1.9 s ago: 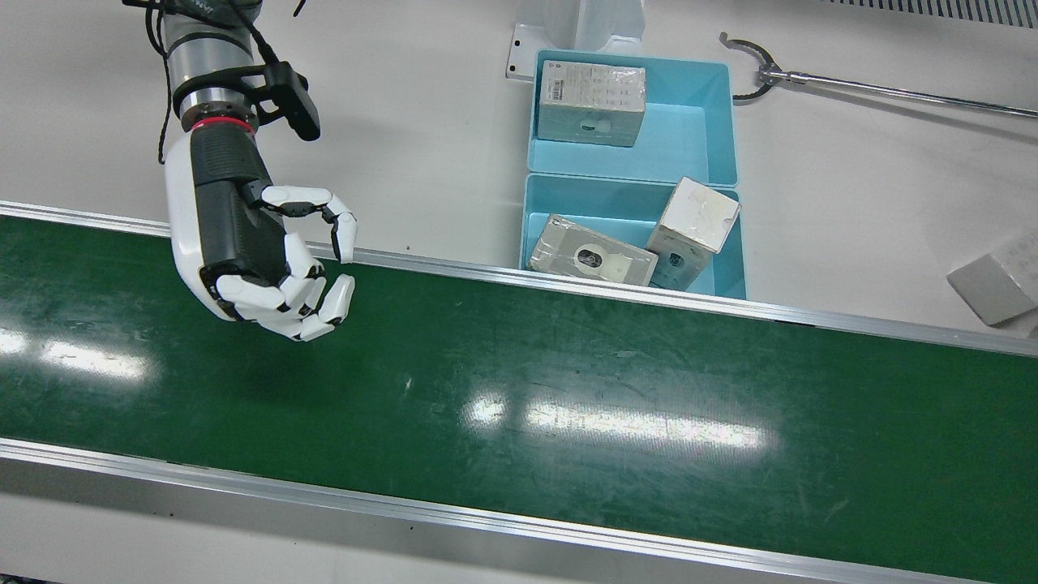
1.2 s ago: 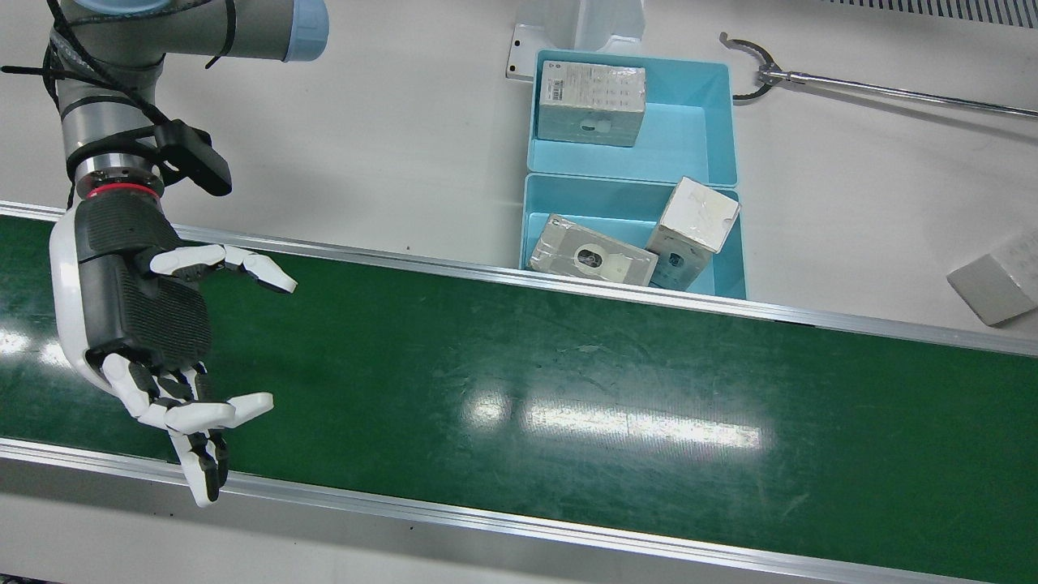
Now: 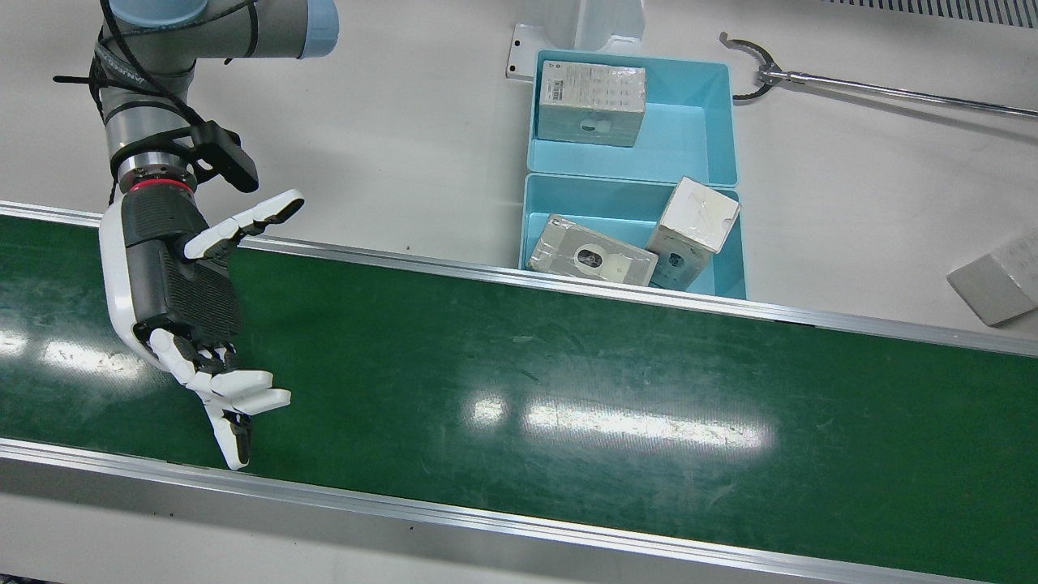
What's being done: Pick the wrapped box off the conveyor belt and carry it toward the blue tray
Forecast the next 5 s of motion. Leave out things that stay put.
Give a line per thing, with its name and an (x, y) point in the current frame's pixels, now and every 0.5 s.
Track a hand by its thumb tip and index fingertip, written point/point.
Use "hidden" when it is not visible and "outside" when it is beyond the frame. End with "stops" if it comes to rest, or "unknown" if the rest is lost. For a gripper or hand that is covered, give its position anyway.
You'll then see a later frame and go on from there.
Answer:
large plastic-wrapped white box: hidden hidden hidden hidden hidden hidden (1036, 457) (1036, 455) (1034, 451) (1028, 447) (1021, 443)
five-fingered robot hand: (302, 200)/(271, 380) (309, 213)/(273, 382) (317, 227)/(274, 384) (324, 240)/(277, 386) (329, 247)/(285, 385) (329, 243)/(285, 378) (326, 235)/(282, 370) (326, 227)/(282, 362) (330, 227)/(284, 364) (333, 236)/(284, 374) (337, 246)/(284, 385)

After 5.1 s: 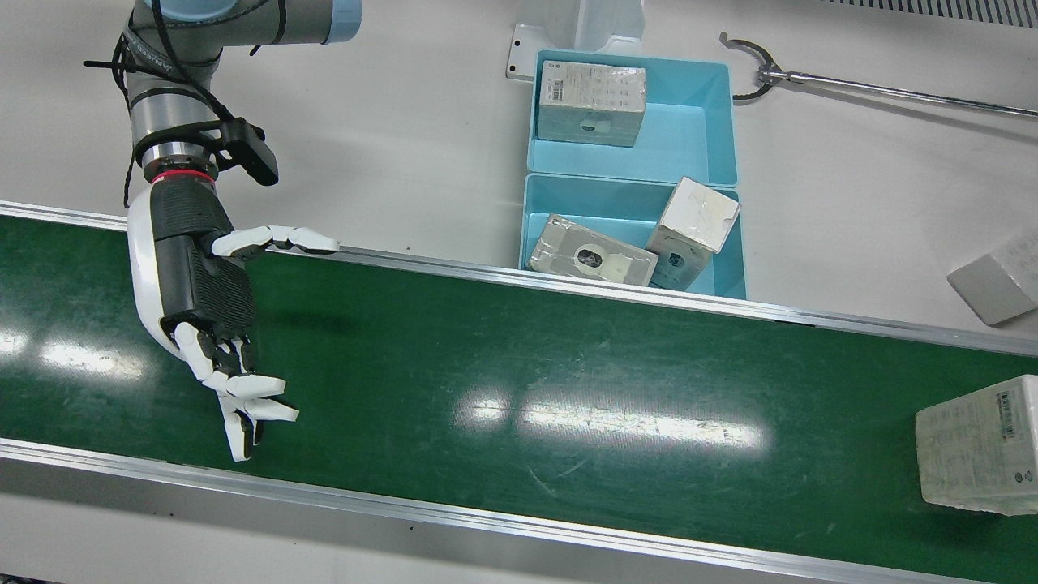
large plastic-wrapped white box: (1020, 443) (989, 439) (959, 435) (928, 431) (896, 426) (861, 421) (826, 416) (790, 411) (755, 406) (719, 401) (684, 395)
five-fingered robot hand: (337, 247)/(284, 386) (339, 243)/(288, 387) (340, 239)/(292, 387) (339, 237)/(292, 386) (338, 237)/(289, 382) (341, 235)/(294, 375) (344, 233)/(299, 369) (348, 234)/(304, 364) (352, 248)/(309, 369) (354, 261)/(310, 379) (349, 273)/(302, 392)

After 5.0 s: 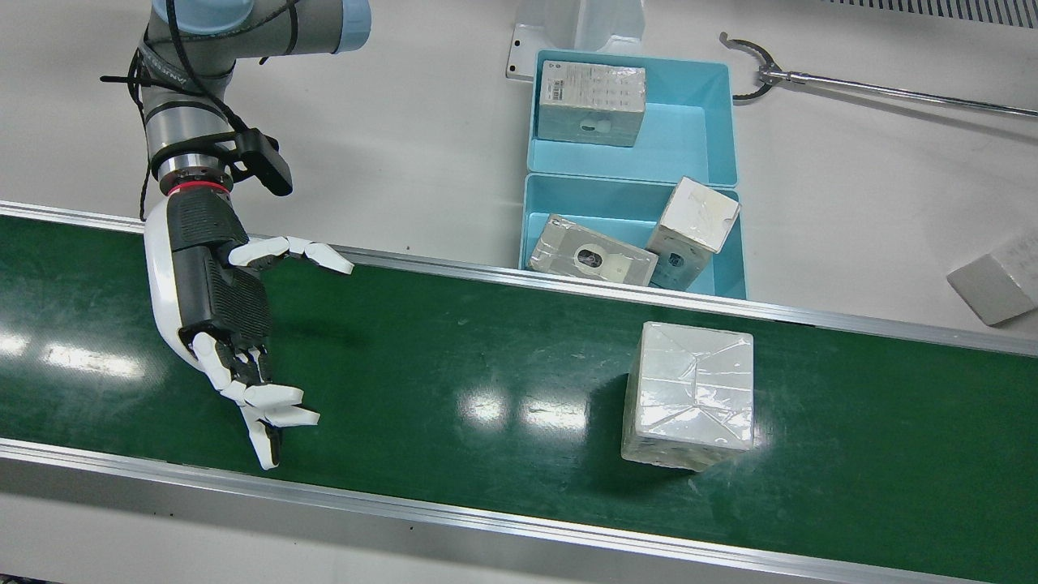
large plastic-wrapped white box: (688, 396) (650, 390) (611, 385) (571, 380) (533, 375) (498, 370) (464, 366) (431, 362) (398, 357) (367, 353) (356, 333)
five-fingered robot hand: (352, 269)/(302, 396) (323, 309)/(300, 358) (323, 288)/(291, 335) (332, 250)/(280, 315) (342, 242)/(284, 332) (352, 256)/(300, 378) (360, 266)/(311, 400) (366, 271)/(318, 403) (373, 277)/(325, 405) (380, 282)/(342, 409) (376, 270)/(352, 386)

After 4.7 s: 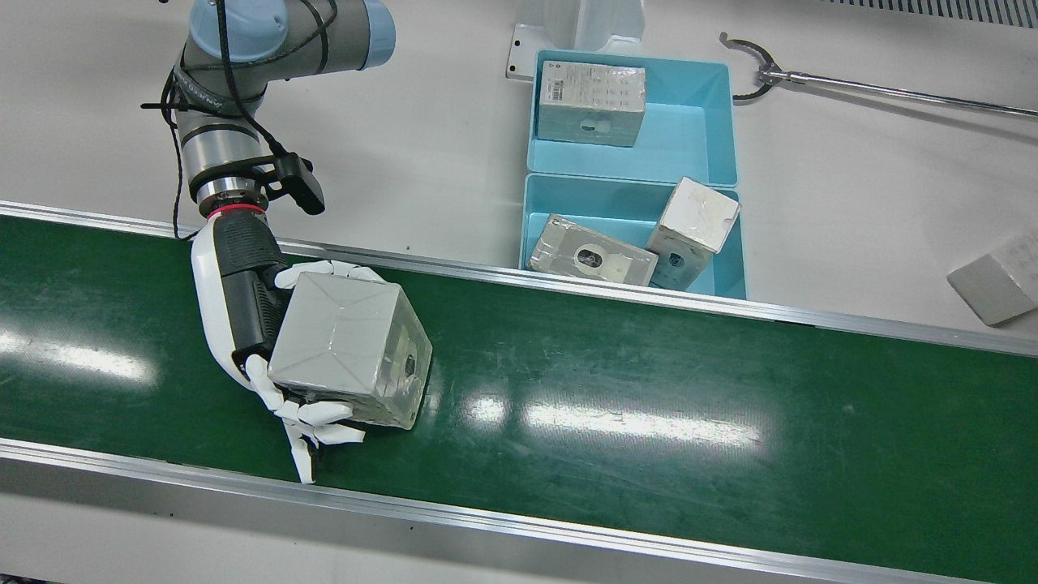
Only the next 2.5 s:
large plastic-wrapped white box: (352, 350) (359, 316) (378, 281) (452, 236) (526, 192) (589, 154)
five-fingered robot hand: (384, 284)/(350, 410) (368, 255)/(354, 362) (367, 225)/(370, 314) (431, 185)/(444, 267) (495, 144)/(518, 220) (550, 110)/(581, 180)

